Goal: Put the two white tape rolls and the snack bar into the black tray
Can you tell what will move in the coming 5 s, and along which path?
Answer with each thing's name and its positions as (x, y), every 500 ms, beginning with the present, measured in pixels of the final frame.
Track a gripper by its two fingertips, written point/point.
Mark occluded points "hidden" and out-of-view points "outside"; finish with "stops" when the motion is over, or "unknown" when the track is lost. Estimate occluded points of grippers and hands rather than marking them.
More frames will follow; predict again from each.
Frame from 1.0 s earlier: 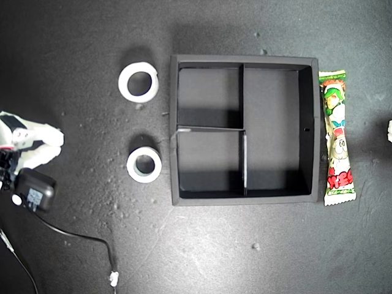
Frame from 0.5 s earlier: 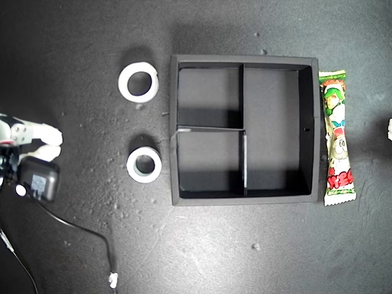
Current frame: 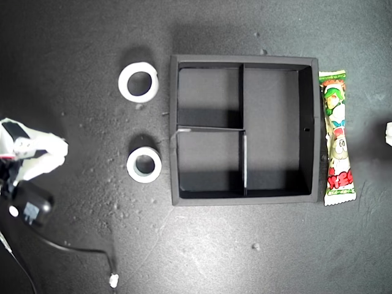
larger white tape roll: (138, 82) (138, 82) (138, 82) (138, 82) (137, 82) (141, 81) (192, 84) (214, 94) (214, 98) (210, 98) (209, 98)
green wrapped snack bar: (337, 138) (337, 138) (337, 138) (337, 138) (337, 138) (337, 138) (337, 138) (337, 138) (337, 138) (340, 136) (363, 136)
robot's left gripper: (61, 161)/(61, 161) (89, 171)/(94, 158) (107, 153)/(116, 141) (121, 113)/(130, 100) (124, 104)/(132, 94) (126, 93)/(127, 91) (181, 94)/(183, 92) (202, 109)/(204, 108) (192, 117)/(202, 107) (167, 130)/(176, 119) (113, 207)/(121, 198)
robot's right gripper: (385, 136)/(385, 136) (376, 139)/(376, 139) (364, 137)/(364, 137) (372, 159)/(372, 152) (368, 174)/(367, 166) (376, 163)/(378, 149) (369, 158)/(358, 147) (371, 157)/(360, 146) (363, 151)/(347, 136) (342, 142)/(329, 129) (362, 137)/(360, 136)

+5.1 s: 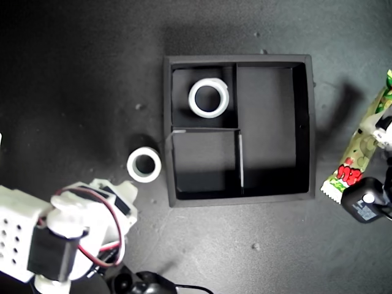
smaller white tape roll: (144, 165) (144, 165) (144, 165) (142, 165) (138, 165) (150, 178) hidden hidden (203, 174) stops
green wrapped snack bar: (368, 136) (326, 123) (291, 119) (271, 117) (255, 114) (258, 118) (259, 119) stops
robot's left gripper: (113, 207)/(120, 198) (127, 204)/(134, 196) (130, 196)/(137, 188) (130, 188)/(138, 178) (125, 179)/(133, 169) (139, 189)/(141, 188) (186, 191)/(188, 189) (189, 181)/(197, 174) (166, 187)/(175, 179) (80, 141)/(80, 141) (55, 143)/(55, 142)
robot's right gripper: (367, 137)/(366, 135) (321, 121)/(319, 120) (282, 104)/(281, 103) (273, 112)/(272, 112) (275, 97)/(260, 94) (306, 70)/(305, 69) (345, 87)/(345, 87) (341, 110)/(341, 110) (375, 109)/(375, 109) outside (382, 123)/(382, 123)

